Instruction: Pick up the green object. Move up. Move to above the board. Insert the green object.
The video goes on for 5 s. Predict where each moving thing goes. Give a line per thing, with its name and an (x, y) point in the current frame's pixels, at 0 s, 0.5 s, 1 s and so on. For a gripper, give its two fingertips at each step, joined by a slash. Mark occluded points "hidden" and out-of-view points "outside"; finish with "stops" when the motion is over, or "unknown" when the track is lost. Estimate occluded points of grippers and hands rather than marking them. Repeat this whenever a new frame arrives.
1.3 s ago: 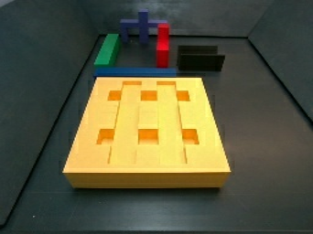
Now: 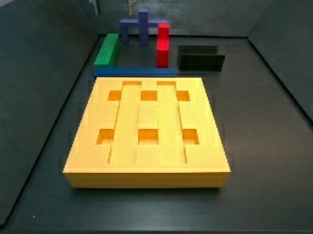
green rectangular block: (108, 53) (108, 53) (108, 53) (108, 53) (107, 53) (106, 53) (104, 53) (102, 53) (99, 40) (88, 0) hidden
robot gripper: (98, 15)/(131, 15) (97, 30)/(129, 31) (91, 44)/(121, 45) (92, 48)/(120, 49) (93, 50)/(119, 51) (95, 49)/(116, 50) (97, 49)/(113, 50) (95, 49)/(111, 50) (91, 35)/(108, 36) outside outside

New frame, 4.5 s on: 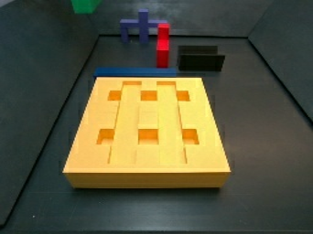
green rectangular block: (88, 0) hidden hidden hidden hidden hidden (143, 32) (137, 74) (132, 95) (128, 104) (127, 111)
robot gripper: outside outside outside outside outside outside (127, 27)/(163, 28) (122, 65)/(153, 67) (119, 87)/(147, 88) (115, 95)/(143, 97) (114, 102)/(141, 103)

